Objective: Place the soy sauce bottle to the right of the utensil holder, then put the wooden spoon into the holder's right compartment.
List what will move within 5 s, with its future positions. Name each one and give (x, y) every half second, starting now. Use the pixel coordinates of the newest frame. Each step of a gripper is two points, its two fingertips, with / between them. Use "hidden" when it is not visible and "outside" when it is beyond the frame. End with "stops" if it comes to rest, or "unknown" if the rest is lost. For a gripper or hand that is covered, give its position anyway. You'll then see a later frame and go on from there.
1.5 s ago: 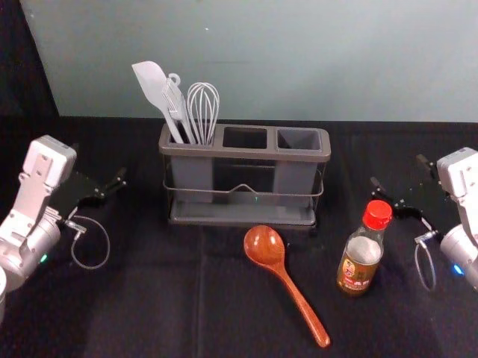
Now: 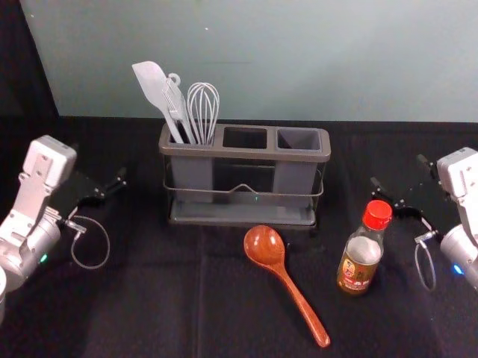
soy sauce bottle with red cap: (363, 251) (363, 251) (363, 251) (363, 251) (363, 251) (363, 251) (363, 251) (363, 250) (362, 235) (360, 211) (355, 193)
robot's right gripper: (374, 183)/(417, 160) (374, 182)/(418, 160) (395, 195)/(442, 171) (417, 220)/(465, 194) (394, 239)/(435, 208) (351, 225)/(390, 194) (342, 224)/(375, 199) (354, 216)/(371, 204) (359, 207)/(375, 195) (356, 175)/(371, 165) (346, 159)/(362, 150)

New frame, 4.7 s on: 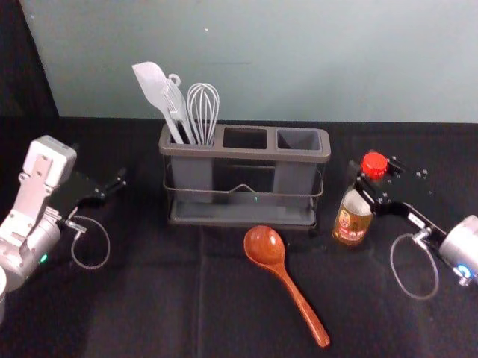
soy sauce bottle with red cap: (358, 201) (353, 189) (349, 182) stops
robot's right gripper: (351, 167)/(366, 157) (345, 153)/(360, 145) (342, 148)/(357, 140) (339, 147)/(354, 139) (338, 143)/(366, 130) (347, 146)/(390, 125) (324, 187)/(366, 156) (276, 255)/(312, 220) (268, 274)/(303, 240) (268, 273)/(303, 239) (271, 275)/(309, 246)

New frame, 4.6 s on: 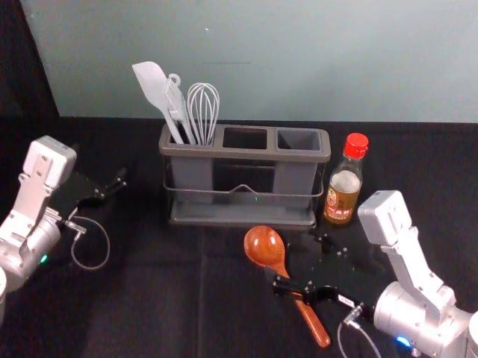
wooden spoon: (285, 280) (285, 280) (285, 280) (285, 280) (285, 280) (285, 280) (287, 277) (289, 272) (316, 261) (325, 222) (332, 211)
robot's right gripper: (268, 274)/(303, 241) (270, 275)/(309, 247) (254, 269)/(292, 242) (249, 264)/(286, 236) (245, 263)/(282, 237) (241, 261)/(278, 236) (243, 260)/(275, 238) (246, 250)/(277, 227) (267, 242)/(296, 214) (281, 195)/(316, 165) (291, 183)/(329, 154)

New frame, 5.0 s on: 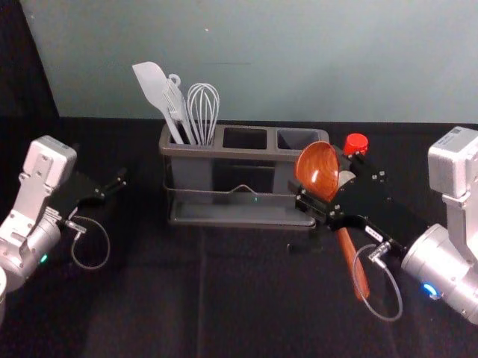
wooden spoon: (332, 211) (332, 204) (326, 169) (318, 118) (309, 66) (297, 60) (285, 72) (286, 98) (288, 115) (291, 121) (288, 140)
robot's right gripper: (291, 183)/(329, 154) (290, 184)/(328, 155) (290, 132)/(332, 103) (279, 64)/(322, 33) (272, 37)/(315, 8) (259, 32)/(300, 3) (249, 44)/(289, 17) (252, 71)/(290, 46) (255, 88)/(293, 64) (258, 91)/(298, 66) (259, 86)/(305, 57)

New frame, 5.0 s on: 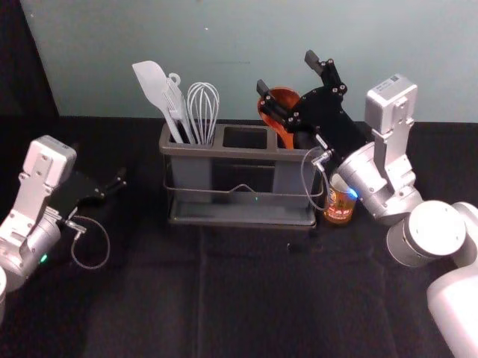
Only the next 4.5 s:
robot's right gripper: (259, 86)/(305, 57) (264, 116)/(312, 85) (302, 162)/(351, 131) (392, 151)/(447, 130) (407, 161)/(458, 142) (386, 165)/(433, 146) stops

